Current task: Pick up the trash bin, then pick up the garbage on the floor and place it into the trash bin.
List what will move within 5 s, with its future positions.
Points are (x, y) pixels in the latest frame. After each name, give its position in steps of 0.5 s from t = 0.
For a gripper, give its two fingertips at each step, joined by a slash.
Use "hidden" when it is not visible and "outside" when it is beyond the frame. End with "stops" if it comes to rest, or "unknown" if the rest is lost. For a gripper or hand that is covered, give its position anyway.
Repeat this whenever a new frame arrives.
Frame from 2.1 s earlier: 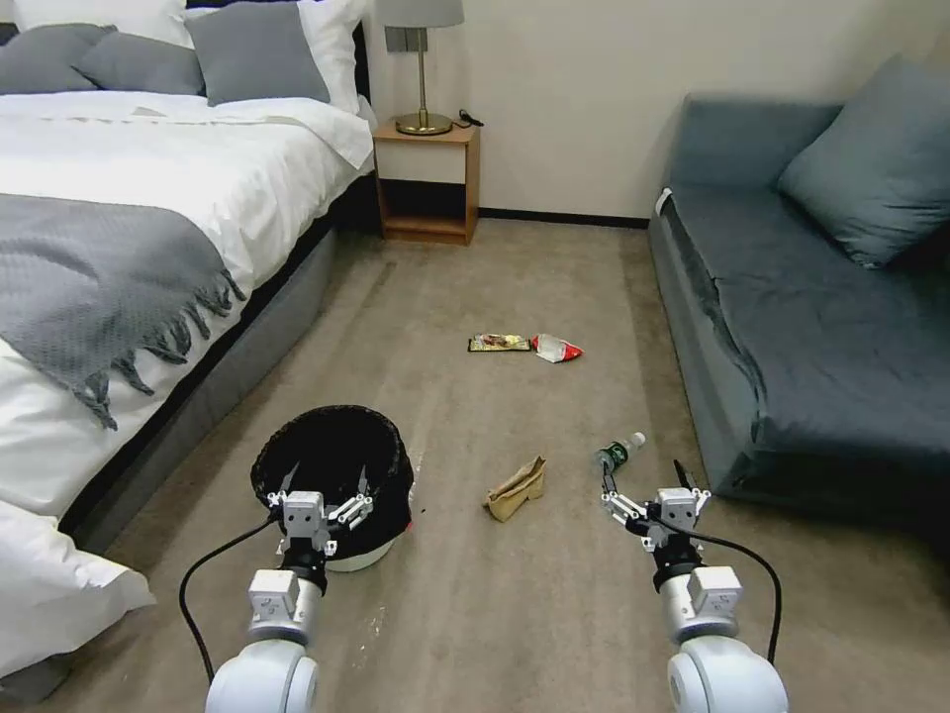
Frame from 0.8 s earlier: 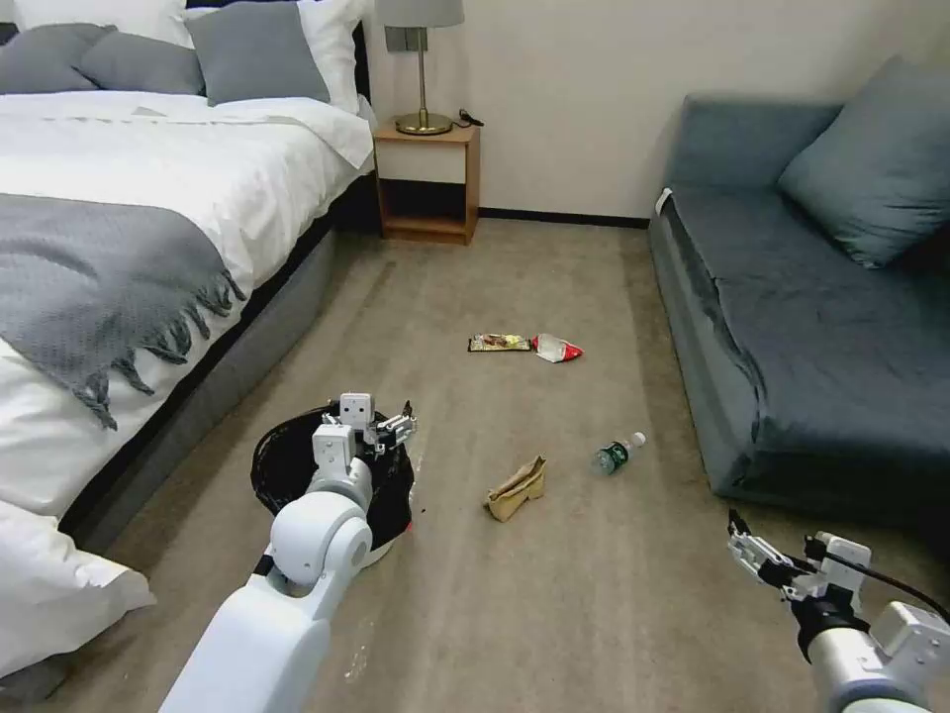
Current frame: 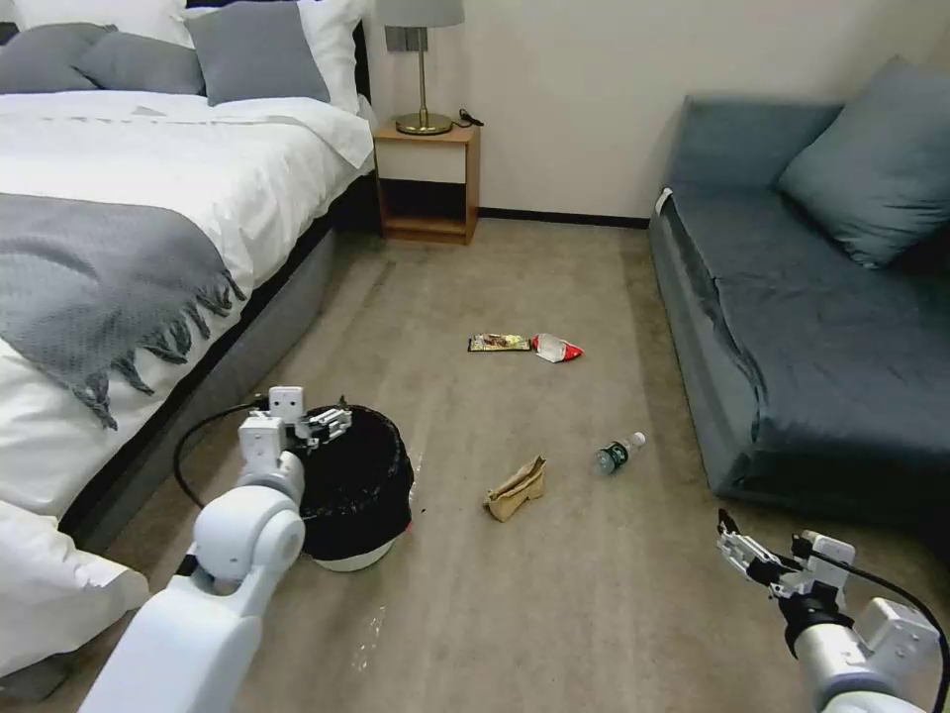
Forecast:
trash bin with black liner: (332, 486) (332, 486) (332, 486) (332, 486) (332, 486) (328, 486) (316, 486) (303, 486) (291, 486) (279, 486) (267, 486)
robot's left gripper: (272, 403)/(337, 403) (233, 423)/(299, 419) (211, 443)/(277, 436) (230, 457)/(290, 448) (245, 472)/(302, 463) (252, 480)/(300, 472) (263, 472)/(282, 470) (266, 466)/(272, 465) (257, 451)/(261, 450) (226, 453)/(231, 453) (197, 450)/(203, 450)
robot's right gripper: (796, 543)/(722, 516) (781, 542)/(709, 516) (782, 547)/(709, 521) (788, 552)/(714, 526) (786, 554)/(713, 529) (786, 557)/(713, 532) (782, 558)/(708, 533) (776, 560)/(703, 536) (768, 564)/(697, 538) (745, 557)/(678, 532) (723, 551)/(659, 528)

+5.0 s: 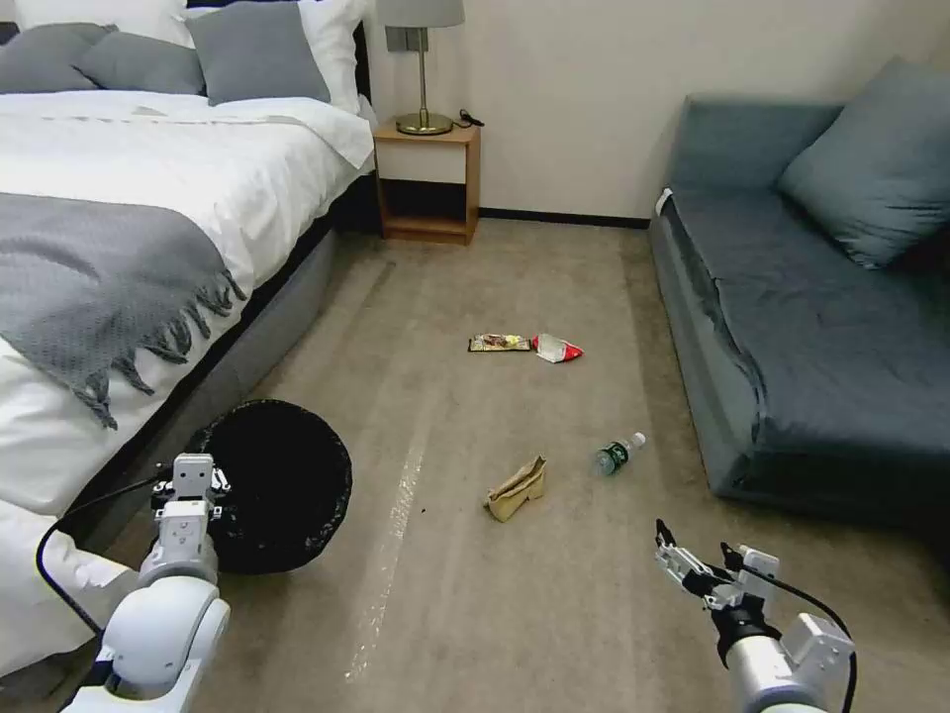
trash bin with black liner: (267, 486) (273, 498) (273, 503) (272, 499) (274, 498) (270, 501) (281, 497) (289, 495) (294, 494) stops
crumpled brown paper bag: (517, 490) (517, 490) (517, 490) (517, 490) (517, 496) (520, 511) (521, 531) (522, 559) (524, 591) (526, 620) (527, 638)
plastic bottle with green label: (617, 455) (617, 455) (617, 455) (617, 455) (620, 460) (625, 472) (628, 490) (632, 514) (640, 541) (648, 566) (653, 580)
robot's left gripper: (197, 450)/(203, 450) (209, 463)/(214, 463) (210, 472)/(215, 472) (211, 471)/(216, 471) (209, 469)/(214, 469) (207, 471)/(212, 471) (223, 467)/(228, 467) (228, 464)/(233, 464) (232, 461)/(237, 461) (238, 462)/(243, 462) (240, 464)/(245, 464)

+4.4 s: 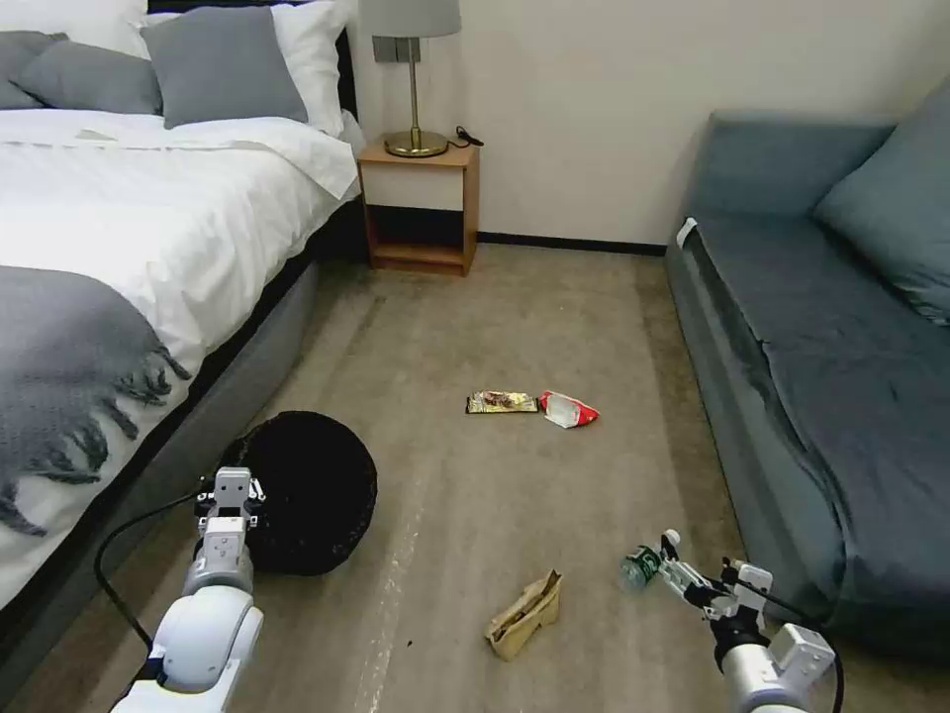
trash bin with black liner: (297, 493) (299, 492) (301, 491) (308, 489) (320, 487) (333, 485) (335, 482) (334, 480) (333, 477) (343, 479) (356, 482)
crumpled brown paper bag: (525, 616) (527, 634) (528, 652) (528, 663) (528, 663) (528, 663) (532, 663) (536, 664) (541, 665) (536, 595) (528, 507)
plastic bottle with green label: (647, 563) (652, 577) (656, 592) (659, 600) stops
robot's left gripper: (237, 462)/(242, 462) (240, 464)/(245, 464) (238, 466)/(243, 466) (250, 456)/(255, 457) (277, 444)/(281, 445) (281, 444)/(285, 445) (280, 441)/(285, 442) (279, 438)/(283, 438) (278, 438)/(283, 438) (281, 440)/(285, 441) (294, 444)/(299, 445)
robot's right gripper: (726, 565)/(665, 542) (728, 568)/(666, 545) (717, 561)/(656, 542) (658, 546)/(601, 543) (606, 593)/(553, 600) (582, 622)/(531, 637) (581, 636)/(535, 651) (562, 642)/(542, 649) (553, 641)/(553, 641) (569, 560)/(569, 560) (563, 455)/(563, 455)

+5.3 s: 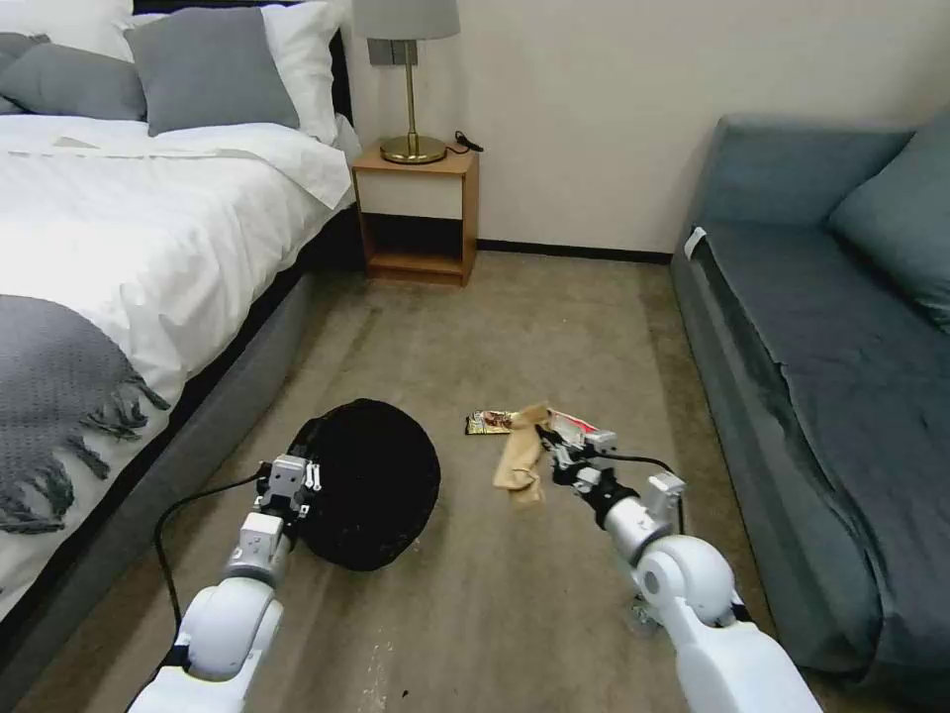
trash bin with black liner: (364, 484) (382, 484) (391, 484) (393, 485) (385, 483) (378, 479) (380, 473) (386, 474) (388, 480) (385, 487) (385, 494)
crumpled brown paper bag: (524, 455) (445, 469) (401, 474) (389, 482) (381, 489) (371, 492) (373, 486) (377, 484) (378, 489) (374, 496) (374, 501)
robot's left gripper: (313, 440)/(317, 441) (333, 447)/(337, 447) (346, 450)/(350, 451) (342, 447)/(345, 448) (337, 444)/(341, 445) (325, 434)/(329, 435) (331, 432)/(335, 433) (336, 429)/(340, 430) (337, 435)/(341, 436) (333, 442)/(337, 444) (333, 448)/(337, 449)
robot's right gripper: (530, 429)/(530, 429) (448, 441)/(448, 441) (409, 444)/(409, 444) (404, 453)/(386, 459) (444, 447)/(400, 464) (540, 454)/(493, 463) (669, 530)/(614, 525) (707, 582)/(648, 568) (707, 607)/(648, 589) (695, 614)/(638, 596) (690, 619)/(636, 601)

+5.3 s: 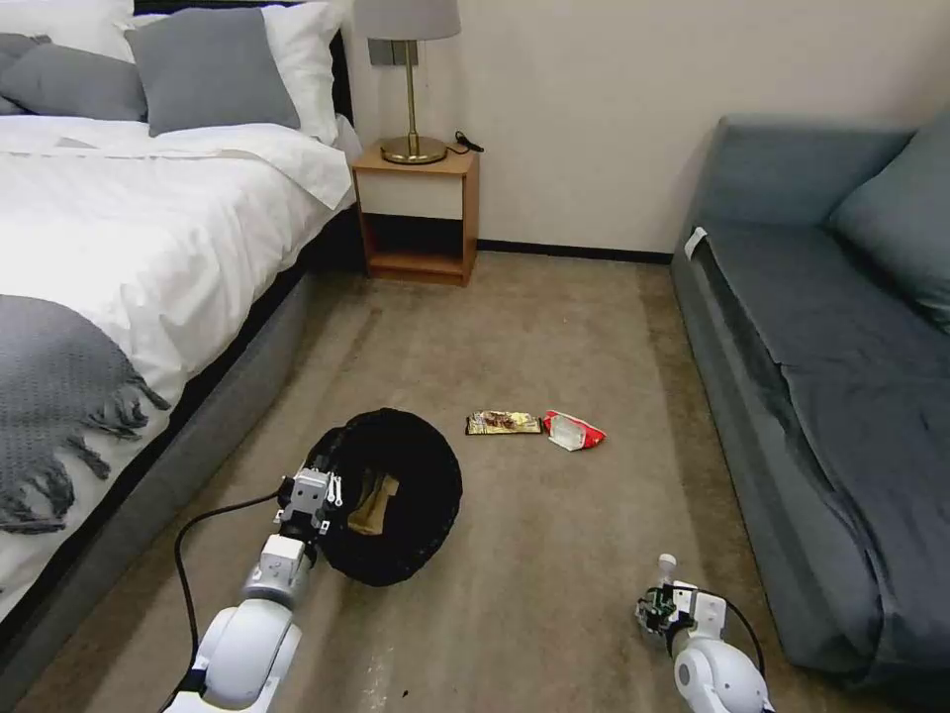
trash bin with black liner: (383, 496) (383, 496) (386, 496) (389, 498) (401, 495) (408, 495) (409, 488) (404, 482) (397, 481) (390, 484) (383, 487)
crumpled brown paper bag: (373, 504) (373, 502) (374, 502) (377, 502) (389, 501) (396, 502) (396, 497) (391, 491) (385, 490) (378, 494) (371, 498)
plastic bottle with green label: (659, 599) (663, 597) (669, 576) (613, 502) (518, 484) (472, 489) (431, 484) (401, 486) (388, 489) (384, 492) (381, 496)
robot's left gripper: (331, 451)/(335, 452) (330, 450)/(334, 451) (331, 450)/(335, 451) (337, 451)/(341, 452) (349, 449)/(353, 450) (357, 449)/(361, 450) (358, 444)/(362, 445) (349, 436)/(353, 437) (343, 437)/(347, 438) (337, 436)/(341, 437) (336, 445)/(340, 445)
robot's right gripper: (681, 617)/(642, 605) (671, 613)/(659, 609) (672, 586)/(661, 583) (607, 512)/(597, 510) (518, 498)/(507, 501) (479, 502)/(469, 507) (425, 491)/(415, 496) (413, 489)/(394, 499) (441, 470)/(397, 490) (519, 450)/(470, 461) (625, 463)/(575, 454)

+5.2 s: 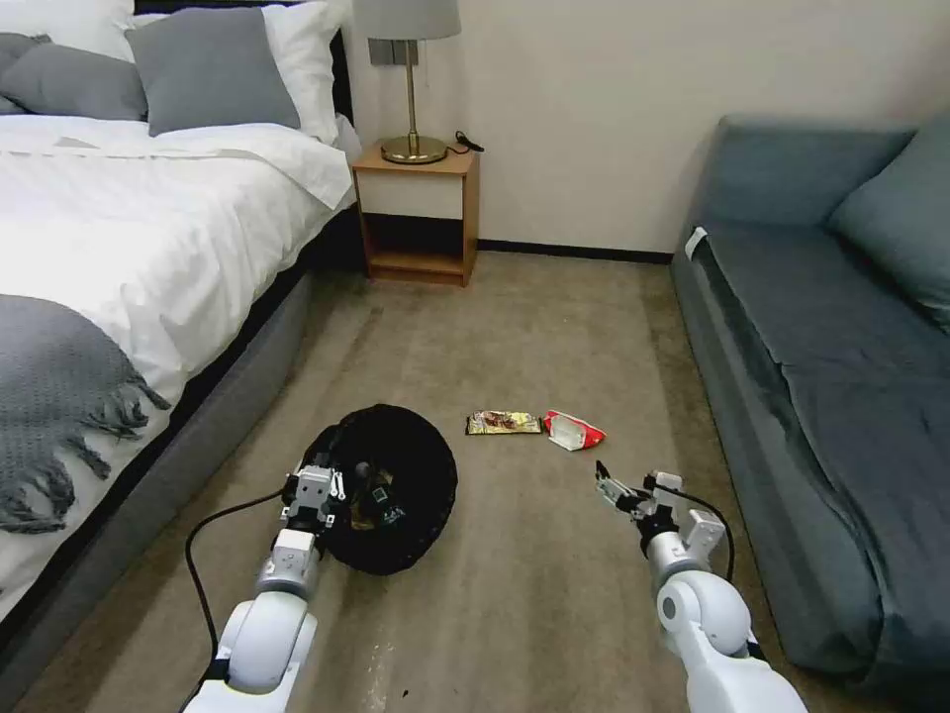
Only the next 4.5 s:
robot's right gripper: (647, 476)/(597, 464) (665, 500)/(615, 485) (667, 505)/(617, 490) (669, 509)/(618, 493) (669, 512)/(618, 496) (669, 514)/(619, 498) (671, 516)/(621, 500) (671, 520)/(621, 504) stops

